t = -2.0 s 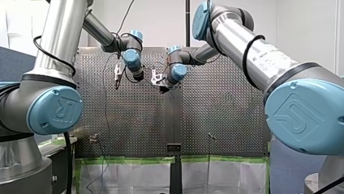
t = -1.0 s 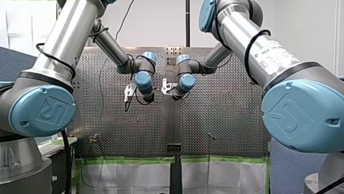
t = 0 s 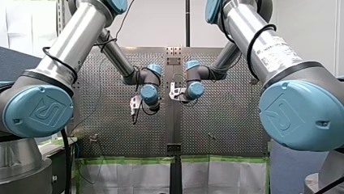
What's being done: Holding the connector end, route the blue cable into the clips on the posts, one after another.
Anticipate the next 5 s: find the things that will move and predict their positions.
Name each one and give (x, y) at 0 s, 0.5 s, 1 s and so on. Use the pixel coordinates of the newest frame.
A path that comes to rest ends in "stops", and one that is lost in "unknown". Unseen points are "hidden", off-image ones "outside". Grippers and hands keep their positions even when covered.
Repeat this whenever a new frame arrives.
blue cable: (97, 105) (97, 102) (98, 102) (100, 102) (105, 102) (110, 103) (114, 105) (118, 106) (120, 107) stops
robot's left gripper: (157, 107) (157, 113) (160, 114) (166, 121) (173, 131) (174, 145) (181, 144) (188, 145) (195, 145) (190, 140) (196, 147)
robot's right gripper: (183, 99) (185, 105) (189, 119) (197, 138) (208, 142) (218, 146) (224, 150) (232, 146) (231, 129) (234, 137) (239, 146)

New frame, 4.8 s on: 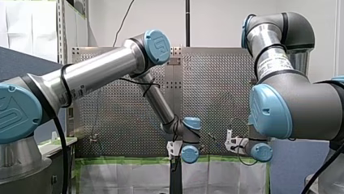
blue cable: (121, 107) (124, 107) (127, 107) (127, 107) (128, 107) (129, 107) stops
robot's left gripper: (194, 142) (200, 147) (205, 142) (205, 145) (209, 140) (209, 142) (209, 147) (212, 145) (212, 141) (210, 140) (208, 140)
robot's right gripper: (238, 142) (239, 149) (235, 146) (239, 145) (242, 143) (246, 143) (247, 141) (244, 141) (245, 139) (243, 137) (242, 136)

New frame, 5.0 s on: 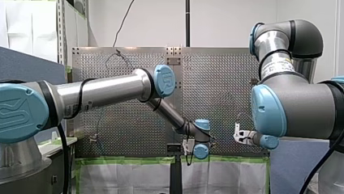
robot's left gripper: (208, 140) (209, 138) (206, 142) (207, 140) (205, 137) (203, 136) (206, 136) (201, 136) (199, 135) (204, 138) (202, 142)
robot's right gripper: (242, 136) (241, 135) (241, 133) (241, 132) (241, 130) (242, 129) (241, 127) (240, 127) (246, 126) (244, 125) (242, 127)

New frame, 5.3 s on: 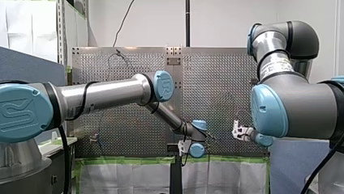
robot's left gripper: (202, 143) (205, 144) (203, 142) (206, 138) (208, 143) (206, 148) (205, 147) (206, 142) (207, 140) (205, 142) (206, 136)
robot's right gripper: (243, 131) (246, 134) (248, 134) (253, 134) (253, 133) (251, 131) (248, 132) (247, 130) (246, 131) (245, 130) (245, 128)

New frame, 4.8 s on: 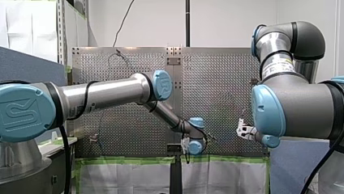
robot's left gripper: (206, 138) (204, 135) (201, 135) (199, 133) (199, 132) (200, 134) (200, 138) (200, 140) (207, 135) (207, 147) (210, 143)

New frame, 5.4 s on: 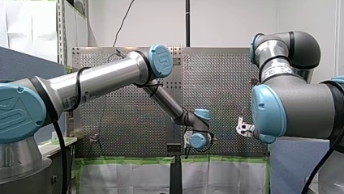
blue cable: (132, 107) (132, 107) (132, 107) (132, 107) (132, 107) (132, 107) (133, 106) (133, 105) (132, 104) (130, 103) (126, 102)
robot's left gripper: (212, 137) (212, 139) (212, 140) (212, 141) (212, 141) (212, 141) (214, 137) (218, 124) (210, 117) (198, 107) (186, 99)

